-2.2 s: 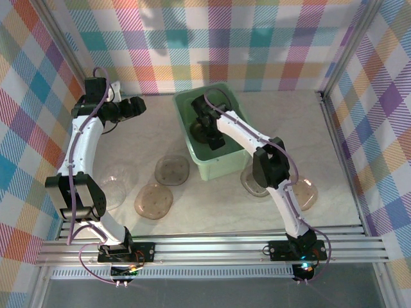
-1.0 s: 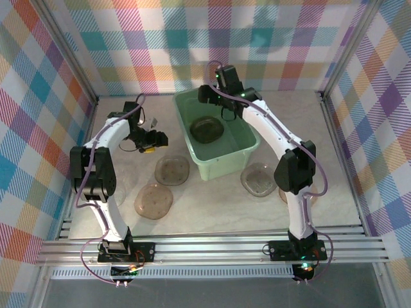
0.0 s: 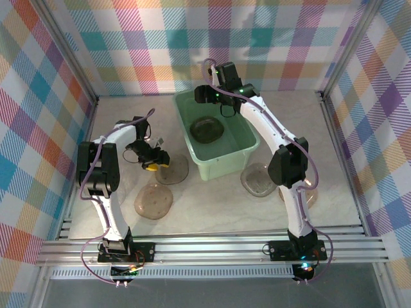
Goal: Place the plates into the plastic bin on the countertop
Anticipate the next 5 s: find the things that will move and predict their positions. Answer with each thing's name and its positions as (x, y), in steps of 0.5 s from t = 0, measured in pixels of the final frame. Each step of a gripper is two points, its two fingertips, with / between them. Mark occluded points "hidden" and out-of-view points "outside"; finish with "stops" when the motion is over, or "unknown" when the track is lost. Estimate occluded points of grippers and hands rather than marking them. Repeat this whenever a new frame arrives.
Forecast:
smoky gray plate: (171, 169) (171, 169) (171, 169) (171, 168) (170, 166) (169, 147) (168, 124) (167, 101) (166, 101) (168, 101) (171, 103)
robot's left gripper: (158, 169)/(168, 167) (153, 165)/(164, 163) (154, 169)/(164, 167) (158, 170)/(163, 169) (158, 166)/(158, 166) (146, 141)/(146, 141) (146, 107)/(146, 107) (150, 103)/(150, 103) (151, 102)/(151, 102) (152, 103)/(152, 103) (155, 104)/(155, 104)
robot's right gripper: (198, 95)/(214, 94) (197, 97)/(212, 96) (198, 103)/(212, 102) (200, 106)/(213, 105) (199, 105)/(212, 105) (191, 95)/(202, 95) (186, 99)/(192, 96) (185, 103)/(190, 101) (185, 104)/(188, 102) (185, 103)/(190, 101) (187, 101)/(187, 101)

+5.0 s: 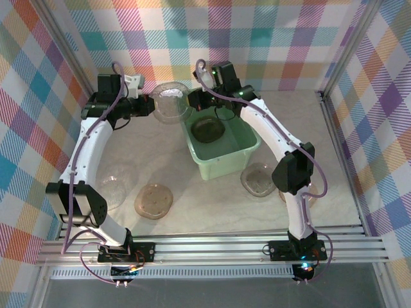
smoky gray plate: (171, 103) (187, 96) (202, 90) (212, 103) (210, 119) (207, 129) stops
robot's left gripper: (155, 104)/(155, 104) (148, 96)/(162, 95) (139, 92)/(155, 89) (133, 105)/(148, 100) (133, 117)/(148, 111) (131, 117)/(147, 112) (131, 119)/(147, 115) stops
robot's right gripper: (187, 101)/(187, 101) (191, 102)/(191, 102) (217, 96)/(217, 96) (223, 115)/(223, 115) (218, 127)/(218, 127) (215, 137)/(215, 137) (214, 139)/(214, 139) (213, 134)/(217, 144) (209, 120)/(220, 138) (218, 127)/(224, 137) (220, 137)/(220, 137)

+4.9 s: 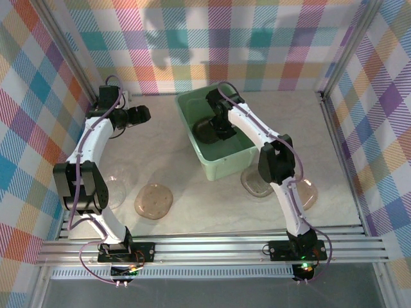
clear plate: (108, 193) (108, 193) (108, 193) (108, 193) (108, 193) (108, 193) (108, 193) (109, 193) (111, 193) (112, 187) (114, 171)
robot's left gripper: (131, 121)/(146, 115) (129, 121)/(144, 116) (128, 121)/(144, 116) (122, 132)/(137, 125) (99, 167)/(114, 154) (111, 180)/(124, 170) (119, 187)/(132, 181) (122, 190)/(132, 186) (125, 189)/(130, 187) (127, 186)/(128, 186) (130, 170)/(130, 170)
robot's right gripper: (221, 135)/(221, 135) (220, 139)/(220, 139) (220, 134)/(223, 137) (212, 106)/(226, 113) (205, 87)/(221, 91) (207, 94)/(222, 97) (210, 95)/(225, 98) (211, 96)/(226, 99) (211, 96)/(226, 99) (211, 96)/(226, 100) (209, 92)/(225, 97)

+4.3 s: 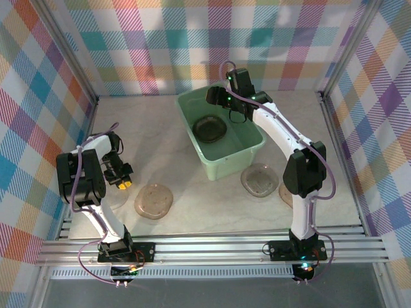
clear plate: (111, 194) (113, 178) (115, 162) (122, 140) (136, 119) (144, 109) (146, 105) (145, 105) (145, 104) (146, 99) (159, 83)
robot's left gripper: (126, 187)/(128, 186) (129, 179)/(130, 179) (130, 154)/(130, 154) (129, 129)/(129, 129) (141, 101)/(141, 101) (147, 95)/(147, 95) (148, 93)/(149, 93) (149, 92)/(149, 92) (149, 91)/(149, 90) (147, 91)/(151, 80) (135, 79)/(143, 67)
robot's right gripper: (211, 96)/(226, 100) (211, 96)/(226, 100) (204, 88)/(218, 91) (182, 91)/(191, 88) (157, 117)/(162, 108) (157, 116)/(163, 108) (158, 111)/(162, 105) (160, 106)/(162, 104) (161, 104)/(162, 103) (163, 100)/(163, 100) (178, 85)/(178, 85)

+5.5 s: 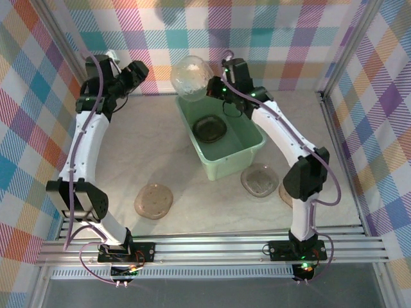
clear plate: (192, 78) (202, 95) (213, 111) (210, 115) (209, 115) (206, 122) (207, 129) stops
robot's left gripper: (135, 78)/(145, 68) (145, 93)/(155, 84) (146, 97)/(156, 89) (145, 105)/(156, 98) (143, 106)/(155, 99) (143, 108)/(154, 101) (141, 110)/(153, 103) (141, 111)/(153, 105) (142, 114)/(154, 107) stops
robot's right gripper: (209, 86)/(209, 86) (228, 103)/(228, 103) (226, 119)/(226, 119) (225, 121)/(225, 121) (222, 122)/(222, 122) (217, 129)/(217, 129) (218, 134)/(218, 134) (218, 138)/(218, 138) (217, 133)/(224, 139) (213, 125)/(226, 137) (206, 114)/(212, 117)

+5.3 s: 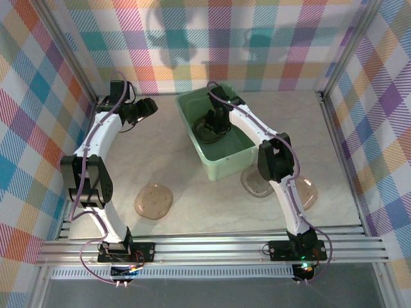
amber plate: (153, 201) (153, 201) (153, 201) (153, 201) (153, 201) (153, 201) (153, 201) (153, 200) (157, 197) (163, 196) (167, 195)
robot's left gripper: (142, 115)/(154, 108) (143, 114)/(155, 107) (144, 115)/(156, 108) (144, 115)/(156, 108) (140, 134)/(153, 127) (141, 173)/(154, 169) (141, 186)/(154, 184) (141, 190)/(153, 189) (141, 192)/(154, 191) (146, 193)/(155, 193) (154, 188)/(155, 187)
robot's right gripper: (209, 128)/(212, 130) (212, 128)/(215, 130) (210, 123)/(214, 125) (208, 117)/(216, 121) (204, 98)/(214, 101) (205, 96)/(216, 99) (209, 100)/(221, 102) (211, 101)/(223, 104) stops

